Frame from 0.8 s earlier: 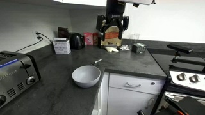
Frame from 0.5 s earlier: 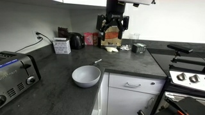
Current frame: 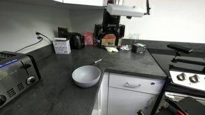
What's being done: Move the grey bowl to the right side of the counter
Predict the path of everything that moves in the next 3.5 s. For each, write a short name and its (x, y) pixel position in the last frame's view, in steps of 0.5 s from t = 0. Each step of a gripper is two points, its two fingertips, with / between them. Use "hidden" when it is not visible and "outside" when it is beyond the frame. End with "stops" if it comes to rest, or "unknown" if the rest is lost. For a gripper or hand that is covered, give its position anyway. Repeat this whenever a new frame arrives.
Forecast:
grey bowl: (86, 76) (86, 76) (86, 77) (84, 76) (80, 72) (78, 67) (76, 66) (74, 65)
gripper: (115, 45)/(100, 46) (109, 64)/(96, 65) (101, 70)/(90, 71) (97, 75)/(92, 75) (93, 71)/(92, 71) (92, 66)/(91, 66) (86, 65)/(86, 65) (85, 61)/(82, 61)

